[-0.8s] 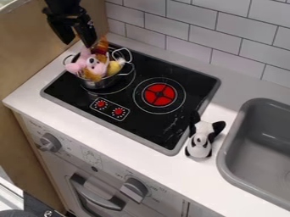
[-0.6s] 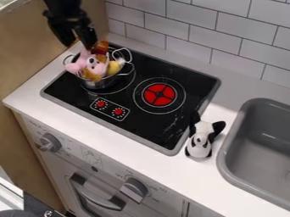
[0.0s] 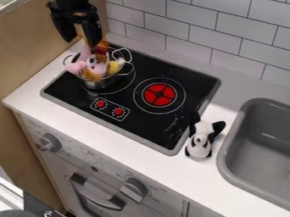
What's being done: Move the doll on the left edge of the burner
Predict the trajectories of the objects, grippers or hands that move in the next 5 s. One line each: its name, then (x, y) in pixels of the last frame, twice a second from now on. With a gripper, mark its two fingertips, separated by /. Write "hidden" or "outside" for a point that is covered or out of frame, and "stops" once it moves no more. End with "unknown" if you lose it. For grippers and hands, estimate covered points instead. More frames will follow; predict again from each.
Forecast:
black and white panda plush: (203, 135) (203, 135) (203, 135) (203, 135) (201, 133) (198, 132) (178, 117) (129, 83) (93, 78) (64, 84) (45, 90)
yellow plush toy: (112, 68) (112, 68) (112, 68) (112, 68) (112, 68) (112, 68) (112, 68) hidden (112, 68) (111, 69) (107, 71)
black robot gripper: (69, 42)/(93, 47) (72, 48)/(102, 51) (121, 80)/(156, 81) (170, 111)/(210, 111) (181, 124)/(217, 125) (182, 132)/(212, 135) (165, 123)/(189, 128) (117, 89)/(140, 95) (83, 83)/(103, 91) (56, 86)/(73, 96) (39, 89)/(55, 99)

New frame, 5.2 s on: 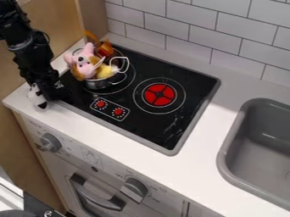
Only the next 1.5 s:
black robot gripper: (37, 90)/(53, 100) (37, 81)/(55, 90) (36, 72)/(58, 81) (36, 65)/(60, 73)

